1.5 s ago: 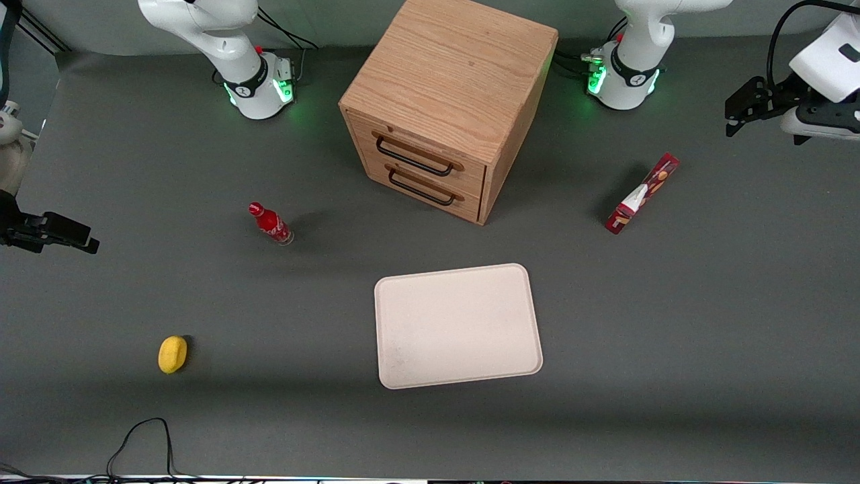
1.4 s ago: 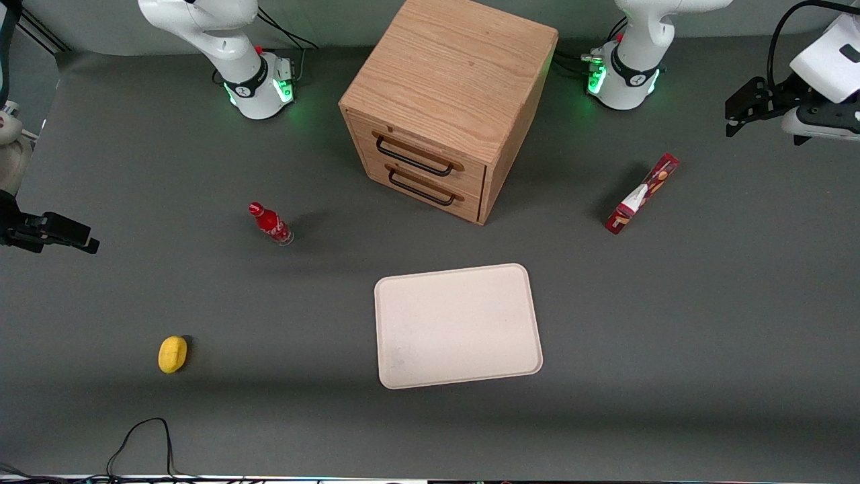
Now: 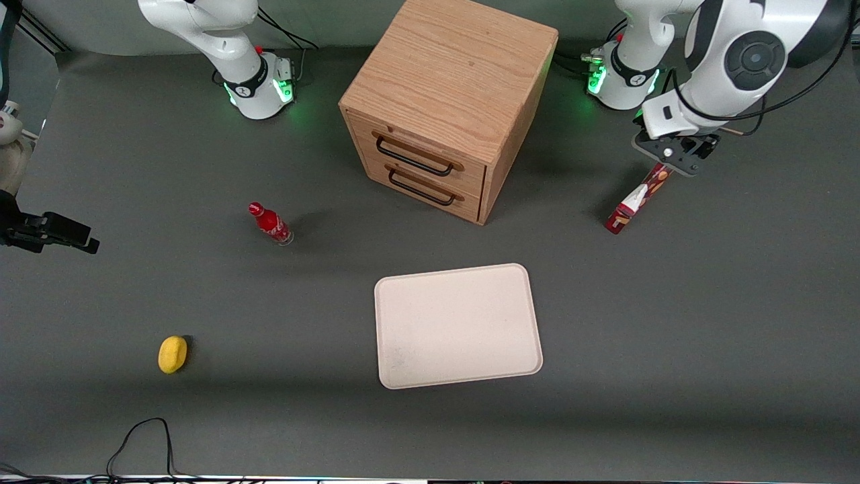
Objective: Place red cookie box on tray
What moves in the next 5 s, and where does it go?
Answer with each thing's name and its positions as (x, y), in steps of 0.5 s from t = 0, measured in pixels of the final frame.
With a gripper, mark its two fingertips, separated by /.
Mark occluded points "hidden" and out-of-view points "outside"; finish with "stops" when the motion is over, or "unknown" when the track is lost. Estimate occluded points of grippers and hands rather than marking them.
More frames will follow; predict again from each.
red cookie box: (641, 194) (641, 194) (641, 194) (641, 194) (644, 194) (648, 195) (650, 197) (599, 206) (526, 260) (520, 292) (515, 323)
gripper: (645, 131)/(684, 151) (638, 160)/(672, 182) (626, 171)/(657, 193) (623, 177)/(651, 197) (633, 184)/(638, 187) (650, 184)/(651, 185) (659, 184)/(660, 184) (601, 203)/(602, 204) (522, 267)/(523, 267) (506, 306)/(507, 306) (511, 323)/(523, 323)

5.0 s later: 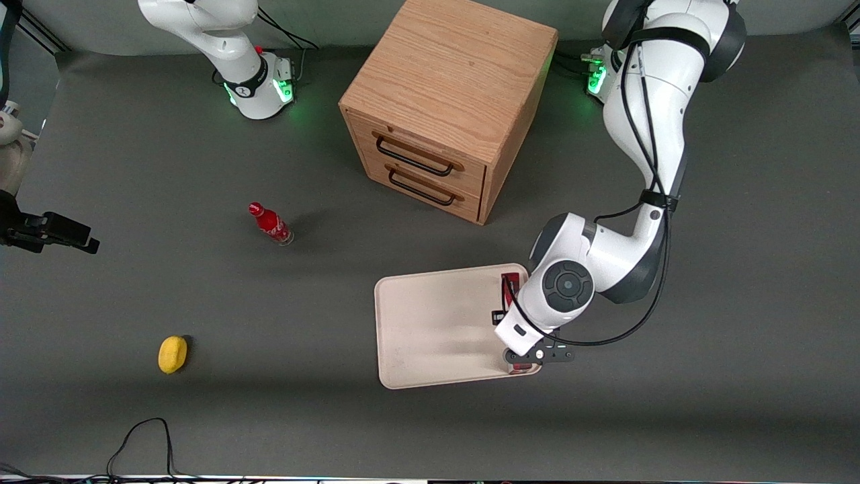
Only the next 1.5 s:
gripper: (512, 323)/(523, 322) (542, 297)/(588, 298) (662, 214)/(717, 214) (715, 167)/(774, 168)

